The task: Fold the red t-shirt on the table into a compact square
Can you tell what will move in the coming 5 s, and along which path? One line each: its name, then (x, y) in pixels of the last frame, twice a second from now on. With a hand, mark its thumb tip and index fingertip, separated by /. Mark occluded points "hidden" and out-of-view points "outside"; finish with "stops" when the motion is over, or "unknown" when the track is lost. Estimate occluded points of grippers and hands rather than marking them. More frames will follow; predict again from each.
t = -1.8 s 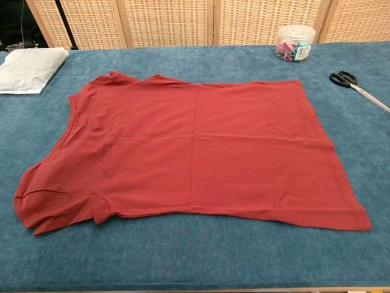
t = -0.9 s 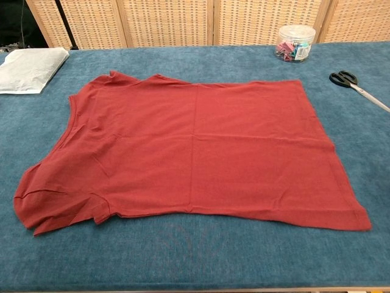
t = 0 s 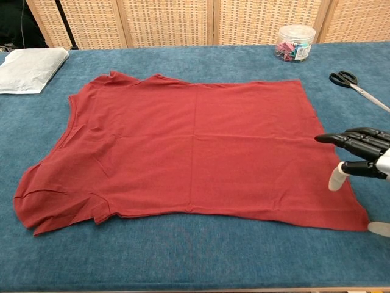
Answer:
red t-shirt: (188, 153) (188, 153) (187, 152) (187, 152) (187, 152) (186, 151) (186, 150) (186, 150) (186, 150) (186, 150) (185, 162)
left robot hand: outside outside outside outside outside outside (12, 216)/(37, 174) (24, 213)/(43, 183) (28, 191)/(38, 184) (25, 192)/(32, 188) (1, 200)/(8, 194)
right robot hand: (369, 227)/(332, 189) (360, 230)/(327, 200) (349, 214)/(330, 202) (340, 201)/(331, 204) (338, 198)/(327, 201) (341, 192)/(331, 194) (343, 188)/(332, 190) (344, 186)/(333, 189) (345, 184)/(334, 187) (345, 186)/(334, 189) (352, 217)/(341, 222)

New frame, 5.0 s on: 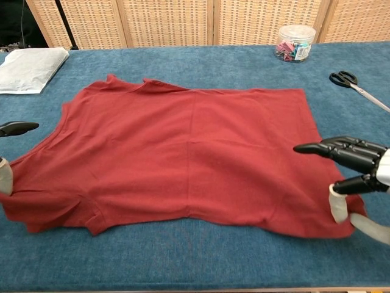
red t-shirt: (185, 162) (195, 194) (188, 215) (187, 195) (188, 174) (186, 160) (189, 154) (190, 154) (191, 154) stops
left robot hand: (1, 200)/(8, 194) (0, 247)/(0, 238) (0, 284)/(0, 275) (0, 211)/(2, 205) (30, 143)/(36, 138) (48, 114)/(54, 108) (60, 107)/(65, 102) (61, 109)/(66, 103) (63, 110)/(67, 104) (68, 113)/(78, 78) (69, 121)/(82, 67)
right robot hand: (352, 217)/(341, 222) (389, 282)/(388, 284) (389, 292)/(389, 292) (386, 201)/(376, 206) (347, 138)/(337, 139) (321, 114)/(313, 114) (310, 106)/(303, 104) (323, 128)/(300, 103) (373, 115)/(342, 51) (389, 116)/(373, 52) (389, 112)/(375, 48)

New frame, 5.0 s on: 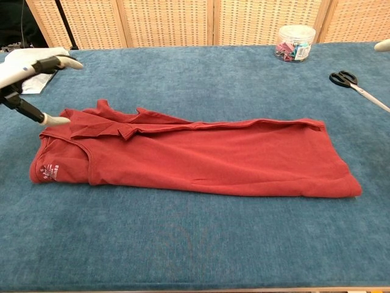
left robot hand: (69, 121)/(82, 67) (90, 129)/(104, 78) (107, 133)/(123, 84) (114, 119)/(128, 72) (119, 103)/(131, 59) (97, 92)/(111, 42) (48, 118)/(73, 64) (28, 140)/(59, 90) (33, 147)/(64, 103) (40, 148)/(67, 113) (47, 147)/(69, 120)
right robot hand: (389, 112)/(375, 48) (389, 112)/(378, 47) (389, 111)/(380, 47) (389, 114)/(381, 50) (389, 116)/(381, 52) stops

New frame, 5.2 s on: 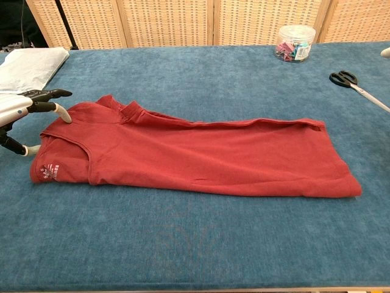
red t-shirt: (193, 154) (193, 154) (193, 153) (184, 152) (134, 148) (58, 143) (27, 140) (35, 138) (56, 137) (76, 140) (80, 141)
left robot hand: (49, 146)/(70, 121) (56, 141)/(74, 124) (58, 137)/(70, 127) (51, 128)/(59, 122) (10, 119)/(16, 112) outside outside outside (24, 82)/(31, 78) (84, 113)/(94, 112) (108, 123)/(119, 125)
right robot hand: (389, 117)/(381, 54) (389, 117)/(382, 53) (389, 117)/(382, 53) (389, 117)/(381, 53) (389, 118)/(380, 54) (389, 120)/(378, 57) (389, 122)/(377, 59) (389, 120)/(379, 56) (389, 115)/(383, 51) (389, 110)/(388, 45) outside

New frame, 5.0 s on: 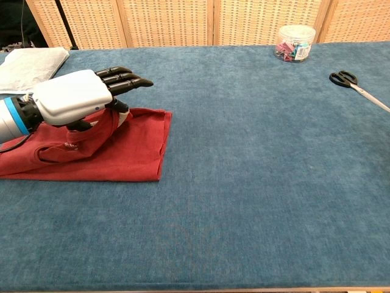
red t-shirt: (80, 141) (84, 141) (87, 141) stops
left robot hand: (108, 123)/(119, 125) (126, 126)/(135, 129) (137, 126)/(154, 125) (132, 126)/(166, 68) (107, 124)/(128, 93) (91, 140)/(109, 117) (94, 146)/(107, 130) (98, 149)/(104, 139) (105, 150)/(108, 143) (116, 157)/(120, 150) (125, 169)/(137, 152)

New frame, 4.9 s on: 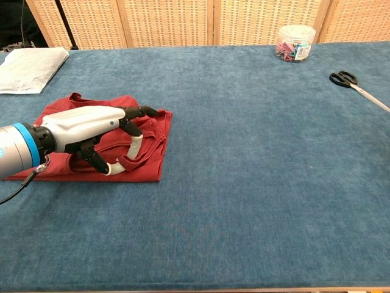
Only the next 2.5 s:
left robot hand: (126, 165)/(130, 159) (123, 184)/(161, 125) (123, 154)/(154, 88) (124, 177)/(158, 114) (116, 158)/(147, 87) (34, 113)/(51, 33)

